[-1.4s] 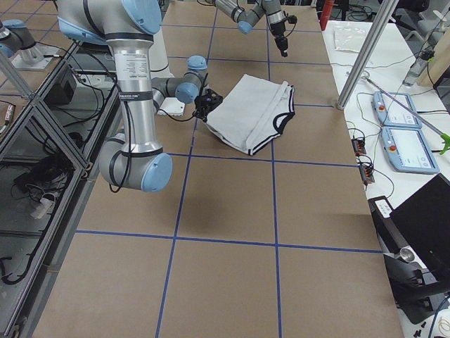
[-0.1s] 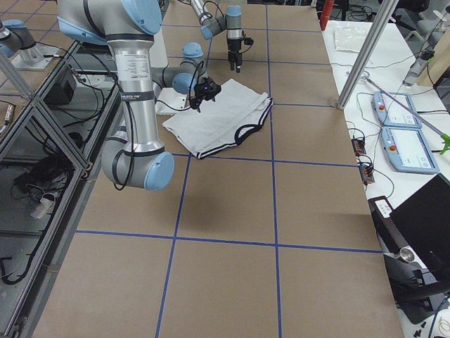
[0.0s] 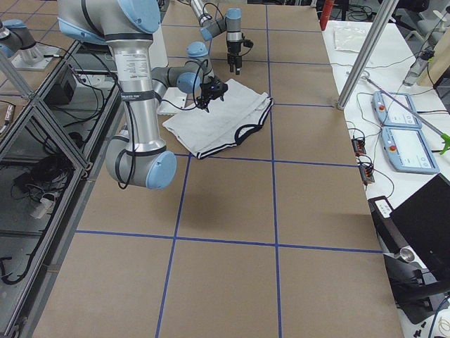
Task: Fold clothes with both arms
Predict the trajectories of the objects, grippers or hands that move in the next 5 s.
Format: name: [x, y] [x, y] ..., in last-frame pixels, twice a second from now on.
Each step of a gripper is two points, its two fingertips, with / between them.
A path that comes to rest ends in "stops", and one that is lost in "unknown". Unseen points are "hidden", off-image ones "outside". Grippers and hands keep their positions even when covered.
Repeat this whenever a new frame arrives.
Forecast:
grey shirt with black trim: [219, 118] [219, 118] [219, 118] [222, 116] [229, 111] [240, 110] [251, 108] [258, 107] stops
robot's left gripper: [232, 73]/[238, 76] [231, 80]/[236, 83] [232, 81]/[235, 82] [236, 80]/[236, 80] [255, 75]/[256, 75] [288, 77]/[288, 77] [301, 81]/[302, 81] [292, 73]/[296, 74] [286, 69]/[289, 69] stops
robot's right gripper: [222, 101]/[209, 112] [230, 101]/[217, 112] [231, 100]/[218, 111] [231, 101]/[218, 112] [232, 102]/[219, 113] [232, 101]/[219, 112] [233, 101]/[221, 112] [225, 101]/[217, 113] [216, 103]/[214, 114] [211, 109]/[212, 118] [212, 114]/[215, 122]

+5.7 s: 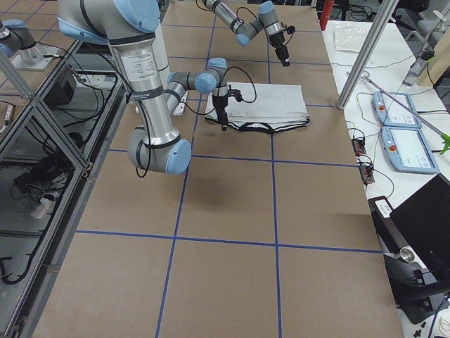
robot's right gripper: [220, 123]/[224, 131] [232, 113]/[236, 121] [245, 110]/[249, 118] [253, 114]/[257, 122] [255, 121]/[260, 130] [252, 114]/[254, 123] [237, 99]/[230, 109] [228, 101]/[216, 109] [222, 106]/[208, 113] [219, 110]/[206, 117] [216, 112]/[204, 118]

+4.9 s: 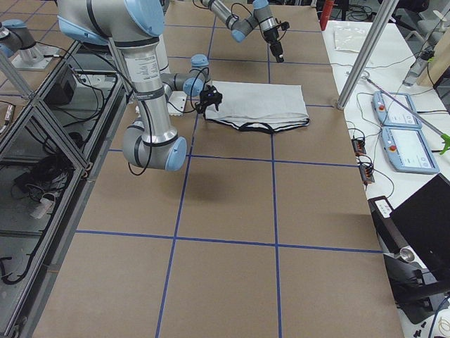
grey shirt with black trim: [258, 107] [258, 107] [257, 106] [257, 107] [257, 107] [256, 107] [256, 107] [256, 107] [256, 107] [255, 107] [249, 107]
robot's left gripper: [280, 63]/[282, 63] [280, 63]/[282, 63] [280, 63]/[282, 63] [276, 62]/[279, 61] [246, 66]/[251, 65] [215, 76]/[221, 77] [208, 80]/[213, 82] [207, 82]/[211, 84] [206, 83]/[211, 85] [209, 84]/[210, 84] [211, 82]/[211, 82]

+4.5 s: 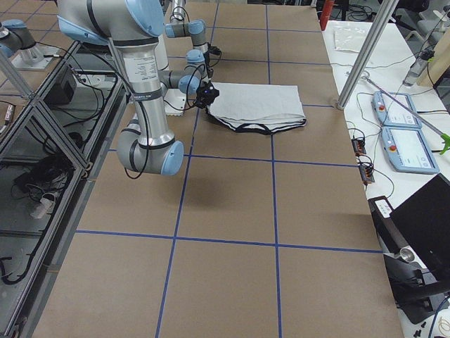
grey shirt with black trim: [256, 107] [249, 107] [242, 106] [240, 107] [242, 108] [246, 108] [250, 109] [252, 109] stops
robot's left gripper: [208, 84]/[210, 85] [211, 82]/[211, 82] [205, 77]/[205, 77] [194, 70]/[194, 70] [207, 62]/[208, 62] [225, 64]/[225, 64] [240, 66]/[240, 66] [251, 70]/[251, 70] [272, 73]/[274, 73] [282, 68]/[287, 69] [279, 68]/[283, 71]
robot's right gripper: [208, 111]/[207, 112] [208, 110]/[207, 110] [199, 107]/[198, 107] [190, 103]/[189, 104] [208, 98]/[207, 99] [231, 97]/[230, 98] [246, 101]/[245, 102] [255, 103]/[253, 104] [277, 105]/[272, 110] [296, 106]/[287, 117] [297, 118]/[289, 130]

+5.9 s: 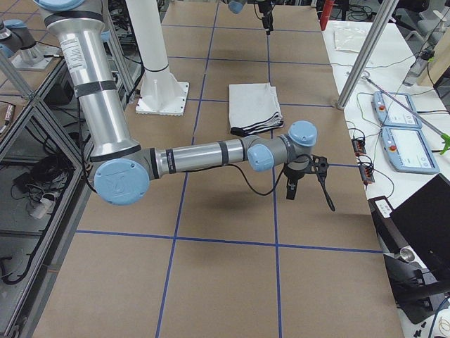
robot's left gripper: [272, 33]/[269, 36] [270, 8]/[265, 14] outside/[264, 4] outside/[261, 1] outside stops
robot's right gripper: [291, 177]/[289, 196] [282, 210]/[283, 233] [267, 211]/[267, 235] [255, 213]/[256, 237] [252, 213]/[254, 237] [248, 216]/[249, 240] [247, 215]/[248, 239] [250, 212]/[252, 236] stops

